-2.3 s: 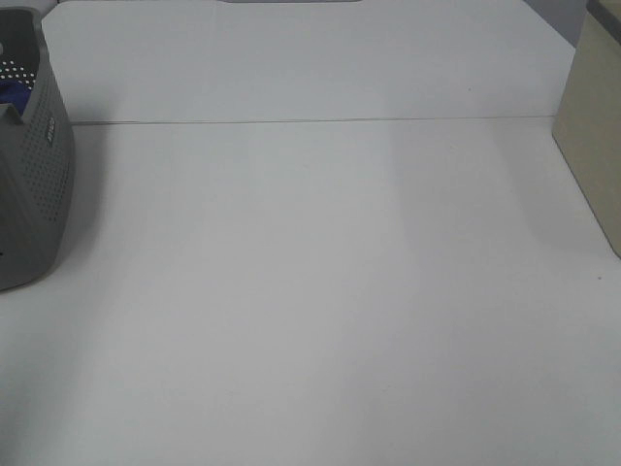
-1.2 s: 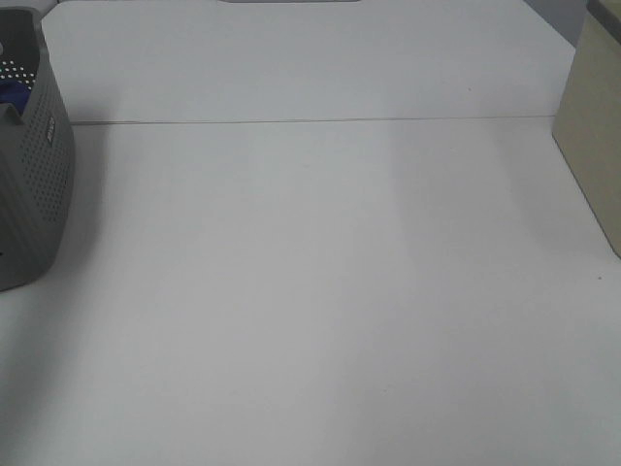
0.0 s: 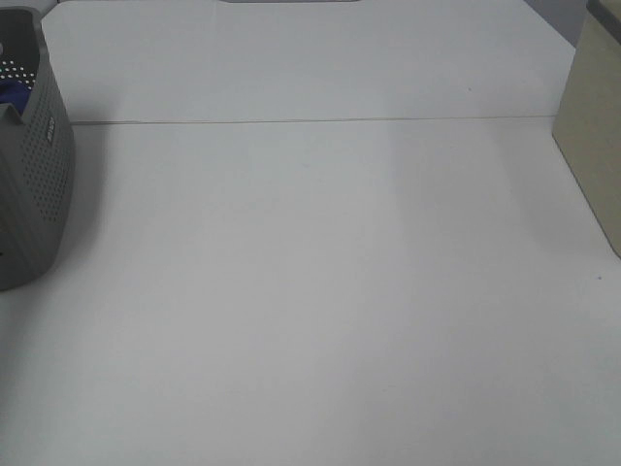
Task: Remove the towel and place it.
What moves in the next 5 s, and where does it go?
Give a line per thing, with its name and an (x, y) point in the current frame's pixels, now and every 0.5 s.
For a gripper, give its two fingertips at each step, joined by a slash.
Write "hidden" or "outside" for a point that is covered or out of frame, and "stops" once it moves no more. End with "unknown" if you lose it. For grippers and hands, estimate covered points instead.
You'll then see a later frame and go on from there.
blue towel: (12, 96) (12, 96) (12, 96) (12, 96) (12, 96) (11, 95) (9, 94) (7, 92) (5, 85) (62, 75) (118, 64)

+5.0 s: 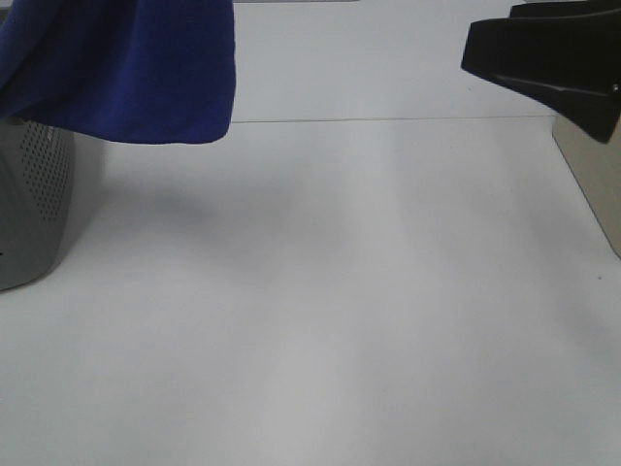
blue towel: (118, 64) (126, 61) (129, 61) (138, 59) (152, 53) (164, 51) (323, 84) (360, 81) (314, 65) (332, 60) (308, 70)
right gripper: (466, 47)/(511, 19) (283, 55)/(313, 31) (211, 72)/(225, 58) (230, 64)/(236, 57) (269, 41)/(271, 35) outside outside outside outside outside outside

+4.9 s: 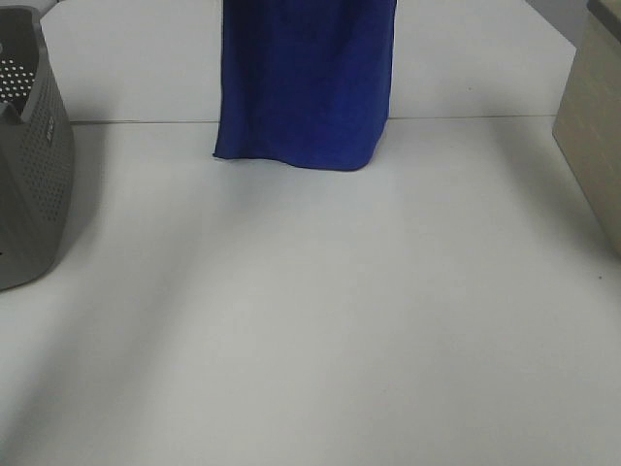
blue towel: (307, 70) (320, 68) (338, 75) (343, 78) (330, 81) (303, 90) (296, 128) (308, 189) (318, 246) (326, 301) (331, 342)
right gripper: outside outside outside outside outside outside outside (538, 165)/(549, 179) (548, 226)/(559, 241) (565, 317)/(575, 334) (575, 384)/(585, 403)

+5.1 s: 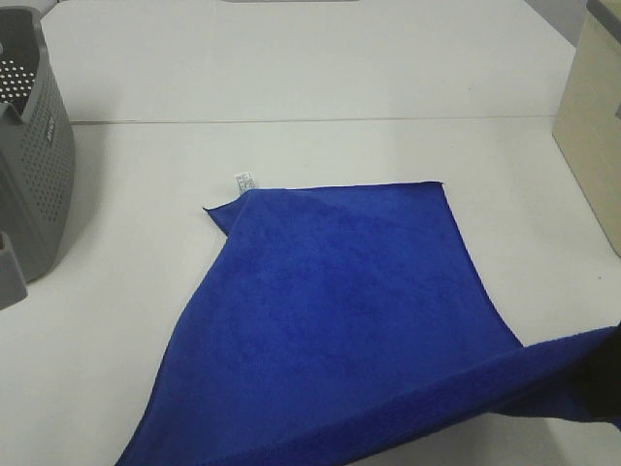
left gripper: outside outside outside outside outside (81, 199)/(9, 195) (150, 172)/(88, 178) (196, 174)/(143, 185) (205, 190)/(157, 200) (215, 205)/(170, 215) (224, 206)/(180, 217)
right gripper: (574, 384)/(584, 404) (565, 381)/(580, 404) (545, 393)/(619, 421) (540, 291)/(605, 319) (534, 189)/(589, 218) (527, 123)/(574, 149) (513, 112)/(558, 133) (498, 122)/(541, 140) (483, 161)/(523, 177) (468, 198)/(505, 212) (453, 195)/(487, 210)

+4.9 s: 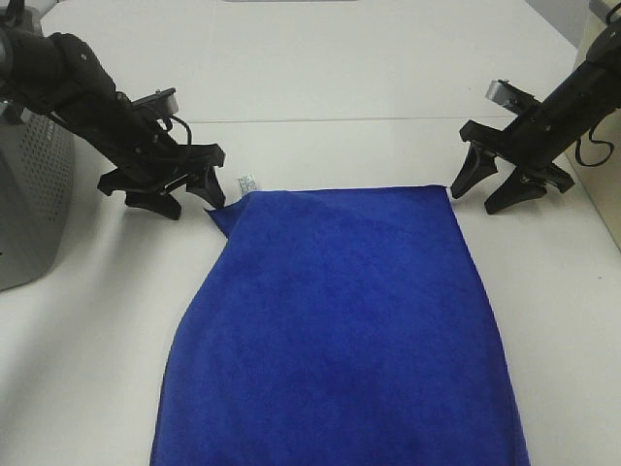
blue towel: (340, 348) (340, 348) (340, 347) (340, 346) (335, 334) (328, 312) (321, 294) (317, 288) (318, 293) (318, 302) (317, 307)
left gripper: (220, 207)/(177, 217) (245, 200)/(204, 215) (261, 200)/(229, 210) (259, 205)/(244, 210) (253, 176)/(248, 181) (255, 118)/(250, 122) (256, 78)/(251, 83) (261, 83)/(257, 88) (267, 100)/(263, 106) (262, 83)/(263, 100) (262, 73)/(262, 96)
right gripper: (454, 195)/(488, 211) (444, 191)/(477, 207) (420, 191)/(451, 204) (418, 195)/(432, 201) (424, 171)/(427, 174) (424, 120)/(428, 124) (421, 81)/(424, 87) (416, 72)/(419, 79) (418, 81)/(420, 88) (409, 79)/(415, 89) (414, 69)/(429, 75)

